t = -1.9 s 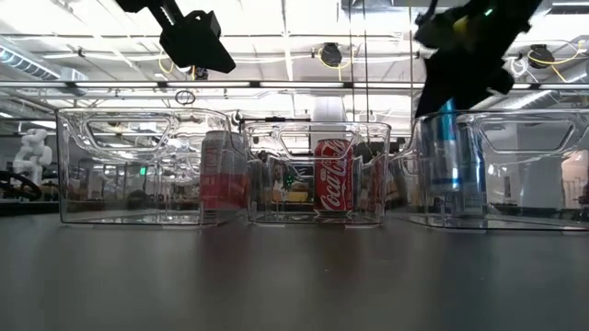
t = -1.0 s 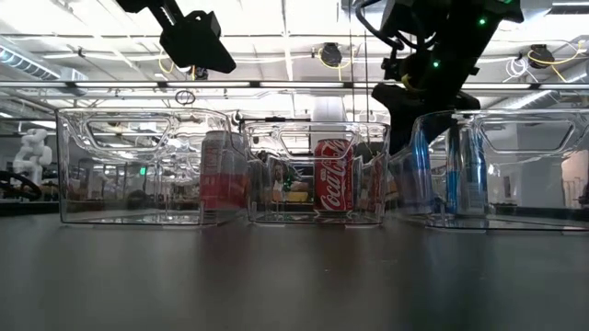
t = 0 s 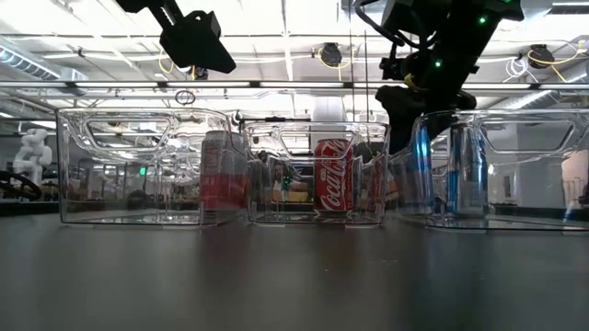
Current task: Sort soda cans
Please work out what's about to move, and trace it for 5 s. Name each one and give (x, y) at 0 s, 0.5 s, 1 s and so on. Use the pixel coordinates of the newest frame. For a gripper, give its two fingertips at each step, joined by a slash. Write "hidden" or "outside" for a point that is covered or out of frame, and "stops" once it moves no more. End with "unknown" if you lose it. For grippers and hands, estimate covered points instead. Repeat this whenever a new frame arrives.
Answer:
robot's left gripper: (231, 68)/outside (231, 68)/outside (231, 68)/outside (239, 69)/(201, 5) (252, 77)/(223, 21) (252, 78)/(223, 21) (252, 77)/(222, 22) (250, 77)/(217, 18) (252, 75)/(219, 16) (254, 72)/(222, 12) (255, 46)/outside
robot's right gripper: (388, 153)/(413, 148) (392, 107)/(415, 103) (452, 81)/(472, 85) (535, 40)/(558, 58) outside outside outside outside outside outside outside

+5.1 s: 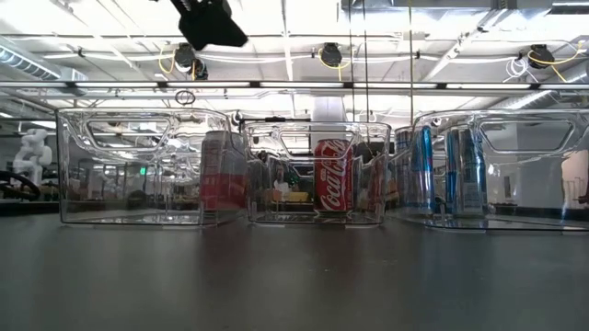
pink and white can: hidden hidden (504, 11) (340, 17) (269, 65) (228, 124) (218, 160) (220, 165) (219, 163) (219, 164) (217, 168)
robot's left gripper: (246, 41)/outside (224, 27)/outside (222, 36)/outside (196, 46)/outside (180, 59)/(139, 7) (172, 71)/(140, 29) (173, 97)/(139, 56) stops
robot's right gripper: outside outside outside outside/(335, 14) (230, 32)/(255, 61) (209, 102)/(238, 117) (208, 145)/(237, 153) (203, 147)/(236, 158) (203, 146)/(235, 156) (205, 146)/(236, 156) (207, 146)/(240, 156)

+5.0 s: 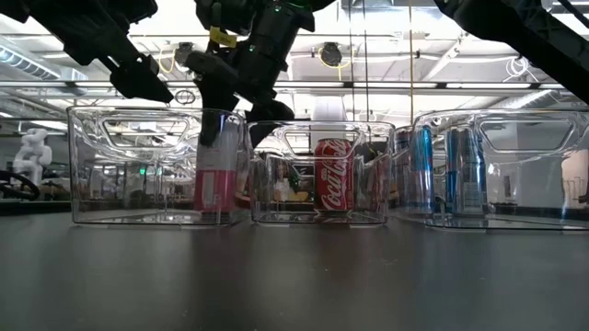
robot's left gripper: (172, 99)/(137, 59) (172, 98)/(138, 57) (173, 97)/(139, 56) (173, 96)/(139, 55) (173, 96)/(139, 55) (178, 89)/(145, 44) (178, 92)/(153, 42) (179, 93)/(156, 47) stops
robot's right gripper: (207, 146)/(240, 156) (220, 106)/(250, 122) (308, 16)/(335, 44) outside outside outside outside outside outside outside outside

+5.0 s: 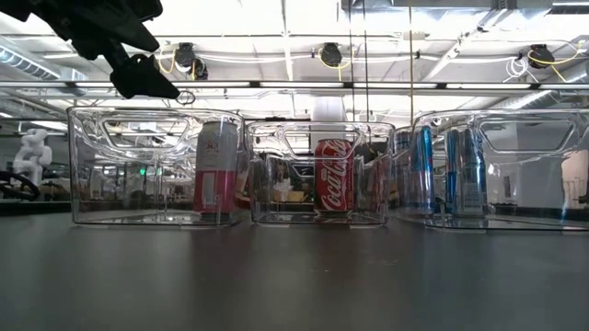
light blue Red Bull can: hidden (509, 39) (484, 95) (492, 146) (487, 167) (485, 167) stops
robot's right gripper: outside outside/(531, 1) (475, 56)/(474, 64) (501, 136)/(497, 137) (481, 142)/(481, 145) (481, 143)/(480, 146) (482, 143)/(482, 146) (482, 143)/(482, 146) (465, 118)/(467, 125) (470, 36)/(490, 56) outside

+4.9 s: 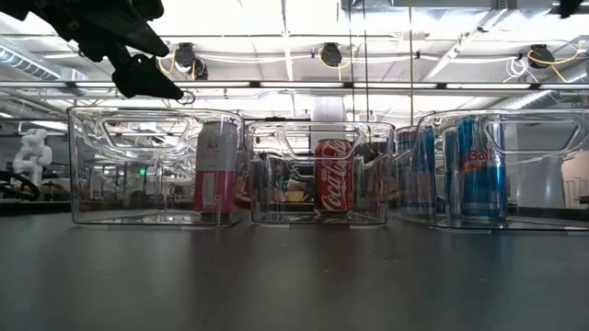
robot's right gripper: outside/(570, 16) outside outside outside outside outside outside outside outside outside outside

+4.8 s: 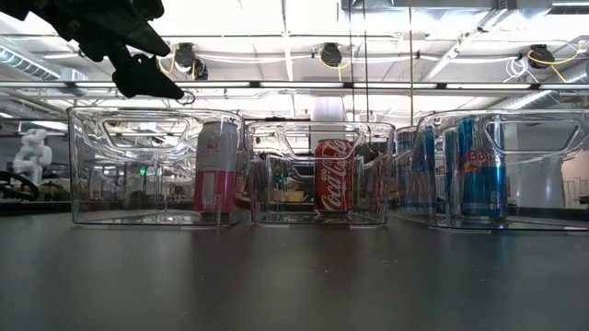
red Coca-Cola can: hidden hidden hidden hidden hidden hidden (299, 145) (297, 171) (295, 175) stops
robot's right gripper: outside outside outside outside outside/(404, 8) (294, 67)/(307, 76) (278, 141)/(296, 141) (286, 161)/(306, 159) (284, 169)/(302, 166) (283, 170)/(302, 166) (292, 160)/(313, 157)

